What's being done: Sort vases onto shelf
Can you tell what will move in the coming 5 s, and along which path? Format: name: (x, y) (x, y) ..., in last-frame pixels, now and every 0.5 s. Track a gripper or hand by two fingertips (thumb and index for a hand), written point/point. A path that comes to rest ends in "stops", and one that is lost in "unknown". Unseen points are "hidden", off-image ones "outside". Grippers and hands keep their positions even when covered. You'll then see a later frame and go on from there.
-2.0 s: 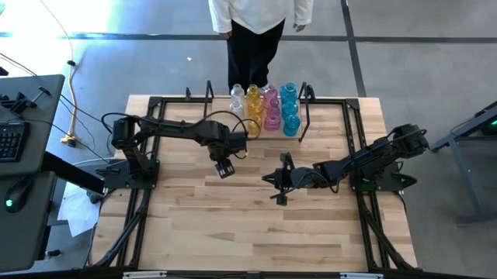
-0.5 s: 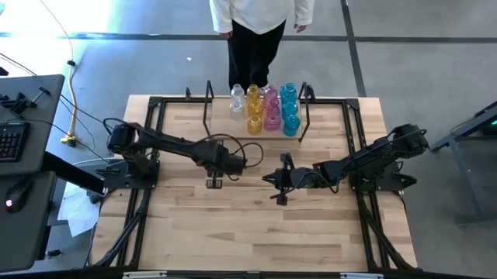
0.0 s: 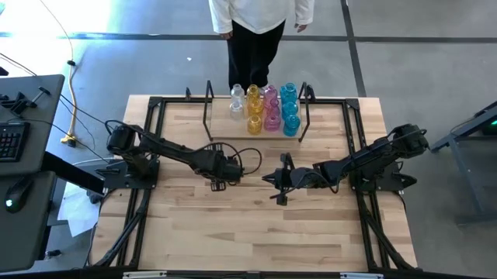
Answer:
robot's left gripper: (220, 158)/(221, 170) (219, 157)/(220, 168) (220, 157)/(220, 164) (219, 167)/(219, 167) (220, 166)/(220, 166) (207, 165)/(207, 165) (210, 160)/(210, 160) (222, 168)/(222, 168) (216, 151)/(216, 151) (216, 151)/(216, 151) (218, 155)/(218, 155)
robot's right gripper: (262, 179)/(262, 179) (262, 179)/(262, 179) (262, 179)/(262, 179) (262, 179)/(262, 179) (259, 175)/(259, 175) (245, 169)/(246, 166) (229, 168)/(231, 162) (235, 166)/(237, 156) (232, 168)/(233, 159) (230, 165)/(230, 156) (229, 162)/(229, 154)

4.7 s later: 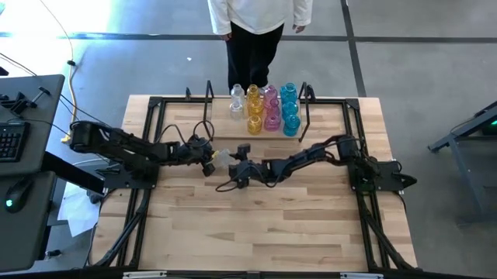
hand on the left: (231, 36)/(227, 41) (231, 36)/(227, 41) (231, 36)/(227, 40) (232, 36)/(228, 40) (232, 36)/(228, 41) (232, 36)/(228, 41) (229, 37)/(225, 41) (223, 37)/(220, 42) (217, 37)/(214, 42) (210, 44)/(207, 49) (204, 51)/(200, 56)
hand on the right: (293, 29)/(296, 33) (291, 29)/(295, 34) (291, 29)/(294, 34) (292, 29)/(295, 34) (293, 29)/(296, 34) (293, 29)/(296, 34) (290, 30)/(294, 34) (287, 32)/(290, 35) (283, 33)/(287, 36) (273, 34)/(277, 37) (264, 34)/(267, 38)
robot's left gripper: (217, 154)/(217, 154) (218, 155)/(218, 155) (219, 160)/(219, 160) (216, 159)/(216, 159) (211, 158)/(211, 158) (212, 160)/(212, 160) (213, 166)/(213, 166) (216, 167)/(216, 167) (213, 166)/(215, 170) (213, 168)/(213, 169) (213, 165)/(213, 165)
robot's right gripper: (229, 163)/(230, 154) (228, 161)/(229, 154) (218, 145)/(218, 145) (222, 150)/(222, 150) (221, 161)/(221, 161) (221, 161)/(221, 161) (224, 160)/(224, 160) (222, 156)/(222, 156) (220, 158)/(220, 158) (220, 158)/(220, 157) (222, 163)/(227, 153)

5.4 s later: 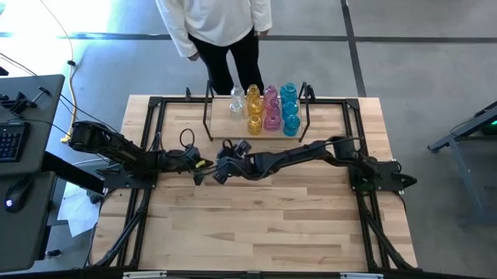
clear glass vase: hidden hidden hidden hidden hidden hidden hidden (228, 143) (236, 127) stops
hand on the left: (198, 57)/(195, 61) (197, 57)/(194, 62) (196, 57)/(193, 62) (196, 57)/(193, 62) (197, 57)/(194, 62) (198, 57)/(195, 62) (198, 57)/(195, 62) (199, 57)/(196, 61) (207, 61)/(203, 66) (217, 62)/(212, 66) (199, 59)/(196, 64)
hand on the right: (256, 34)/(259, 38) (257, 33)/(260, 38) (257, 33)/(260, 37) (258, 33)/(261, 37) (258, 33)/(261, 37) (259, 33)/(262, 36) (260, 33)/(264, 37) (261, 33)/(265, 37) (259, 17)/(262, 22) (257, 17)/(259, 21) (264, 23)/(267, 28)
robot's right gripper: (216, 160)/(224, 150) (217, 163)/(224, 155) (218, 160)/(221, 156) (219, 159)/(222, 154) (216, 160)/(221, 150) (216, 160)/(220, 151) (217, 158)/(219, 154) (222, 144)/(222, 139) (231, 130)/(230, 125) (234, 127)/(233, 122) (234, 126)/(233, 121)

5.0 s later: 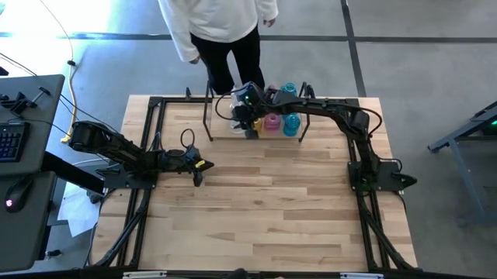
hand on the left: (200, 60)/(196, 64) (197, 56)/(194, 61) (199, 57)/(196, 62) (200, 57)/(196, 62) (200, 57)/(196, 61) (200, 57)/(196, 62) (201, 57)/(197, 61) (203, 56)/(199, 61) (206, 54)/(203, 58) (213, 47)/(209, 52) (228, 27)/(224, 32)
hand on the right: (264, 22)/(268, 27) (257, 36)/(261, 42) (260, 32)/(264, 37) (260, 32)/(264, 37) (260, 32)/(264, 36) (259, 32)/(263, 36) (260, 30)/(263, 35) (261, 28)/(264, 33) (267, 27)/(270, 31) (278, 32)/(282, 36) (291, 44)/(293, 48)
robot's left gripper: (214, 165)/(214, 165) (214, 165)/(214, 165) (214, 166)/(214, 166) (214, 166)/(214, 166) (214, 166)/(214, 166) (216, 165)/(216, 165) (216, 162)/(216, 162) (215, 158)/(215, 158) (214, 153)/(214, 153) (211, 148)/(211, 148) (206, 149)/(206, 149)
robot's right gripper: (234, 126)/(233, 121) (233, 127)/(232, 122) (234, 125)/(233, 117) (234, 124)/(233, 115) (237, 116)/(237, 109) (225, 120)/(225, 120) (230, 132)/(230, 132) (267, 139)/(267, 139) (292, 144)/(292, 144) (304, 146)/(304, 146) (308, 146)/(308, 146)

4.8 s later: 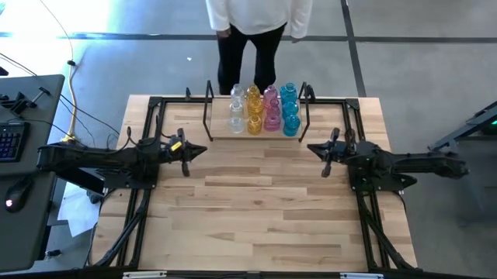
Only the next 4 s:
hand on the left: (230, 33)/(225, 38) (225, 15)/(221, 19) (223, 2)/(219, 5) (218, 9)/(214, 12) (212, 16)/(208, 20) (206, 23)/(202, 27) (193, 31)/(189, 35) (176, 47)/(173, 50) (177, 50)/(173, 53)
hand on the right: (293, 40)/(294, 43) (288, 53)/(290, 58) (258, 36)/(261, 41) (261, 50)/(264, 55) (264, 64)/(268, 68) (263, 73)/(266, 77) (244, 62)/(247, 67) (233, 47)/(236, 51) (243, 43)/(247, 47)
operator's hand: outside outside outside outside outside outside (0, 210)/(9, 198) (0, 199)/(9, 186) (0, 199)/(10, 186)
robot's left gripper: (208, 149)/(208, 149) (202, 148)/(202, 148) (196, 145)/(196, 145) stops

